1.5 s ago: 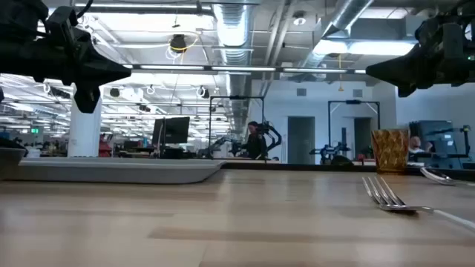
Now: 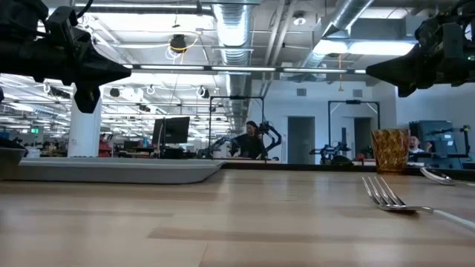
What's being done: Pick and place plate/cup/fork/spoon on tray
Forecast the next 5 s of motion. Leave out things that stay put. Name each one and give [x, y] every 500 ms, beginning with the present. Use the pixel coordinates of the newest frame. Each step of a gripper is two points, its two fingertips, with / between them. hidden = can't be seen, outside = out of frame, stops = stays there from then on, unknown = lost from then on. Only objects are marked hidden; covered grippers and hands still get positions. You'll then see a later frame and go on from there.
robot's right gripper: [367, 75]/[366, 76] [367, 75]/[366, 76] [366, 75]/[366, 76] [365, 66]/[364, 67] [360, 52]/[360, 52] [304, 60]/[304, 60] [255, 85]/[255, 86] [235, 129]/[231, 127] [229, 166]/[216, 152] [224, 165]/[212, 153] [217, 172]/[210, 164]

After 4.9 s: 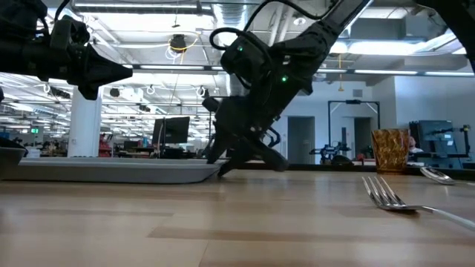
grey rectangular tray: [110, 171] [119, 151] [128, 131] [147, 111] [172, 100] [157, 158] [152, 174] [152, 174] [153, 174] [153, 174] [159, 172]
robot's right gripper: [219, 174]/[209, 163] [216, 165]/[213, 161] [223, 147]/[220, 143] [255, 126]/[252, 123] [273, 115]/[271, 113] [296, 133]/[296, 132] [281, 141]/[281, 141] [258, 146]/[266, 149] [250, 159]/[257, 164] [263, 165]/[265, 166] [273, 163]/[274, 163]

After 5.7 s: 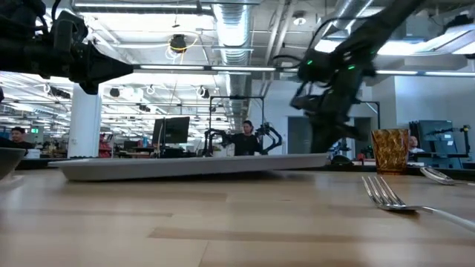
grey rectangular tray: [191, 166] [223, 170] [255, 173] [286, 176] [263, 175] [269, 176] [270, 175] [273, 177] stops
robot's right gripper: [311, 156]/[313, 157] [357, 163]/[360, 164] [410, 166]/[414, 167] [433, 169]/[435, 170] [421, 171]/[423, 172] [437, 173]/[439, 173] [437, 173]/[440, 174] [436, 159]/[449, 162] [338, 137]/[338, 137] [233, 144]/[233, 144] [209, 154]/[209, 154]

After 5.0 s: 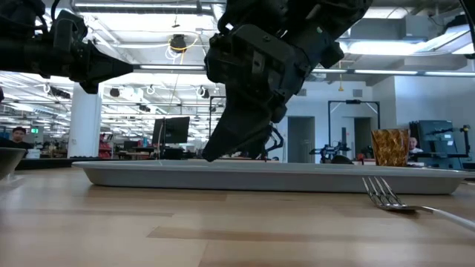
amber textured cup: [390, 151] [390, 151] [390, 151] [390, 151] [390, 151] [392, 146] [380, 138] [342, 137] [321, 138] [324, 141] [326, 143]
robot's right gripper: [209, 154]/[209, 154] [265, 117]/[265, 117] [342, 108]/[344, 108] [374, 121]/[387, 118] [379, 132]/[389, 128] [383, 139]/[387, 137] [363, 112]/[364, 112] [321, 107]/[321, 108] [317, 125]/[317, 125] [318, 124]/[318, 124] [321, 125]/[322, 125]

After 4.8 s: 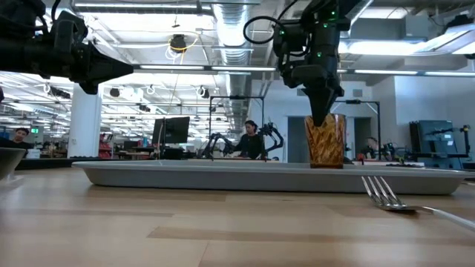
metal spoon with red handle: [459, 181] [459, 181] [459, 181] [459, 181] [459, 181] [459, 181] [459, 181] [459, 181] [459, 181] [441, 160] [344, 128]
robot's right gripper: [319, 125]/[320, 125] [320, 127]/[321, 127] [319, 126]/[322, 127] [323, 127]/[326, 127] [320, 127]/[323, 127] [313, 88]/[317, 92] [402, 104]/[403, 105] [474, 163]/outside [471, 188]/outside [450, 161]/[451, 161] [338, 128]/[339, 128]

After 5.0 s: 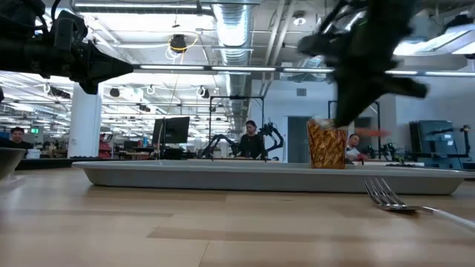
metal spoon with red handle: [344, 128] [292, 150] [259, 164] stops
robot's left gripper: [133, 69]/[133, 69] [133, 70]/[133, 70] [133, 70]/[133, 70] [133, 69]/[133, 69] [138, 73]/[138, 73] [160, 87]/[160, 87] [210, 102]/[210, 102] [263, 121]/[263, 121] [252, 162]/[269, 159] [255, 174]/[265, 172] [257, 175]/[258, 174]
robot's right gripper: [338, 128]/[339, 128] [267, 160]/[268, 160] [254, 168]/[260, 169] [246, 133]/[254, 136] [263, 92]/[263, 93] [311, 74]/[311, 74] [321, 75]/[321, 75] [343, 64]/[343, 65] [353, 56]/[353, 57] [355, 61]/[355, 61] [358, 66]/[358, 66]

